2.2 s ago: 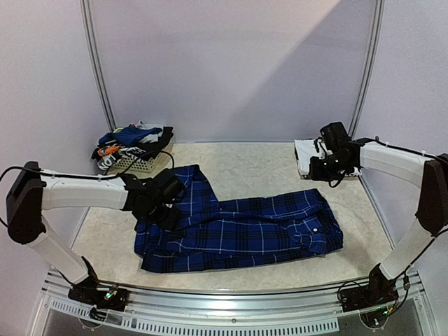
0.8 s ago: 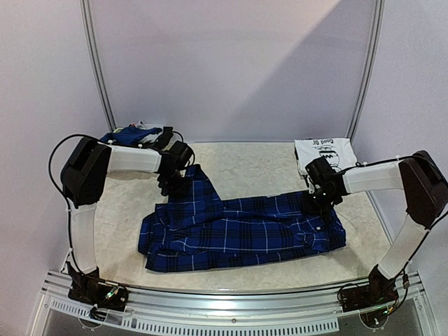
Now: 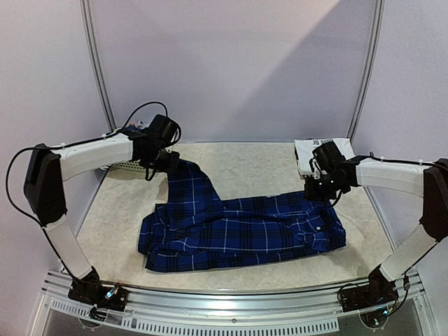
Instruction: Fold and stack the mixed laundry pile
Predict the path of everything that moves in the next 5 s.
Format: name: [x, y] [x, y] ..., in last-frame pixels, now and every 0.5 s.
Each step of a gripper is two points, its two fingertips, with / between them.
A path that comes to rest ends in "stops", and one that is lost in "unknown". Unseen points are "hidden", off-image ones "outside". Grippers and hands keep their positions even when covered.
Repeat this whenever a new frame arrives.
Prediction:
robot's left gripper: [169, 165]/[169, 165] [182, 150]/[182, 150] [212, 178]/[212, 178] [208, 220]/[208, 220] [183, 208]/[183, 208] [179, 165]/[179, 165] [218, 162]/[218, 162] [258, 177]/[258, 177] [278, 207]/[278, 207] [263, 180]/[281, 203] [202, 169]/[222, 180]
robot's right gripper: [305, 195]/[311, 196] [305, 177]/[313, 178] [310, 173]/[319, 174] [294, 186]/[303, 187] [230, 203]/[235, 203] [218, 230]/[222, 230] [234, 221]/[244, 221] [286, 218]/[303, 218] [314, 198]/[334, 202] [308, 194]/[327, 198] [276, 203]/[295, 202]

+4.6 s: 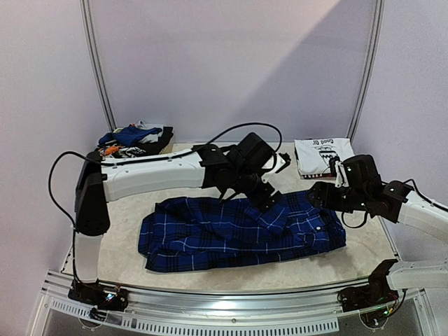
robot's left gripper: [258, 178]/[277, 201] [192, 173]/[212, 183] [181, 185]/[196, 190] [185, 207]/[189, 209] [182, 215]/[186, 216] [181, 214]/[183, 214] [176, 217]/[177, 217] [172, 218]/[173, 219] [170, 214]/[170, 214] [170, 214]/[170, 214] [158, 207]/[172, 210]
robot's right gripper: [306, 195]/[325, 199] [268, 201]/[287, 198] [239, 210]/[258, 203] [238, 209]/[256, 202] [246, 214]/[252, 211] [257, 206]/[257, 206] [312, 202]/[312, 202] [319, 213]/[319, 213] [316, 192]/[316, 192] [315, 200]/[315, 200] [311, 194]/[320, 195]

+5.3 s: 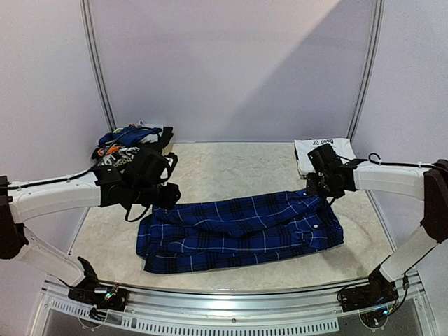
blue plaid shirt: [237, 232] [237, 232] [237, 232] [237, 232] [237, 232] [237, 232] [241, 229] [245, 227] [239, 235] stops
robot's left gripper: [170, 194]/[180, 197] [184, 204]/[188, 206] [177, 215]/[180, 216] [170, 218]/[172, 218] [171, 200]/[181, 204] [191, 227]/[200, 232] [194, 243]/[201, 246] [192, 208]/[198, 210] [198, 180]/[203, 181] [180, 181]/[194, 185] [180, 215]/[193, 217]
robot's right gripper: [310, 186]/[329, 188] [236, 198]/[242, 197] [220, 229]/[223, 228] [226, 239]/[229, 238] [223, 226]/[229, 225] [267, 201]/[274, 201] [279, 212]/[287, 210] [279, 221]/[287, 219] [257, 249]/[266, 248] [252, 201]/[271, 198] [261, 210]/[276, 209]

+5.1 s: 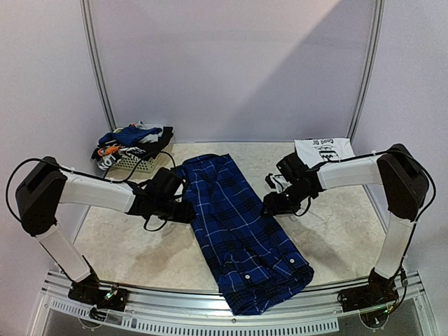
blue plaid shirt: [239, 235] [239, 232] [234, 221] [230, 215] [230, 215] [230, 215] [230, 215] [230, 215] [230, 215] stops
robot's left gripper: [185, 214]/[195, 215] [196, 213]/[196, 213] [203, 186]/[203, 186] [198, 185]/[198, 185] [179, 183]/[195, 184] [172, 213]/[191, 216] [173, 240]/[190, 244] [180, 250]/[196, 254] [185, 257]/[197, 259] [195, 257]/[195, 257] [195, 248]/[195, 248]
robot's right gripper: [261, 214]/[275, 213] [264, 218]/[269, 218] [260, 214]/[264, 215] [260, 204]/[264, 205] [258, 205]/[270, 207] [263, 233]/[278, 236] [264, 255]/[274, 257] [268, 260]/[274, 262] [269, 263]/[272, 263] [269, 264]/[269, 264] [272, 256]/[272, 256]

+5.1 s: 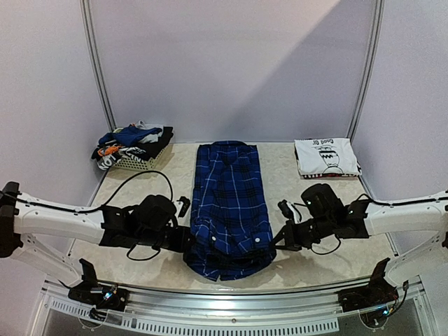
blue plaid shirt: [229, 211] [228, 193] [228, 182] [228, 180] stops
robot's left gripper: [195, 241]/[195, 241] [199, 207]/[199, 207] [194, 184]/[194, 184] [196, 177]/[196, 177] [198, 179]/[198, 179] [191, 178]/[205, 176] [178, 157]/[196, 157] [201, 195]/[211, 198] [201, 205]/[210, 209] [198, 208]/[207, 211] [197, 208]/[206, 211]
robot's right gripper: [270, 247]/[270, 247] [268, 207]/[268, 207] [266, 180]/[266, 180] [263, 170]/[263, 170] [261, 173]/[261, 173] [254, 166]/[263, 171] [262, 161]/[276, 167] [242, 193]/[247, 193] [236, 189]/[241, 189] [236, 172]/[241, 173] [242, 151]/[248, 154]

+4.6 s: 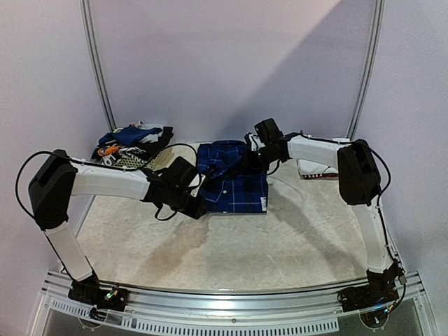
robot's left gripper: [198, 209]/[206, 212] [198, 204]/[207, 208] [204, 180]/[212, 183] [217, 154]/[224, 157] [204, 147]/[217, 151] [208, 186]/[218, 191] [212, 198]/[222, 201] [213, 201]/[223, 205] [210, 201]/[222, 206] [209, 190]/[222, 203] [204, 187]/[215, 194]
robot's right gripper: [238, 167]/[243, 168] [242, 147]/[249, 151] [253, 135]/[262, 140] [260, 152]/[269, 157] [239, 178]/[246, 179] [230, 183]/[236, 184] [228, 176]/[234, 178] [228, 158]/[234, 161] [237, 143]/[243, 148] [252, 145]/[260, 150] [240, 177]/[245, 179]

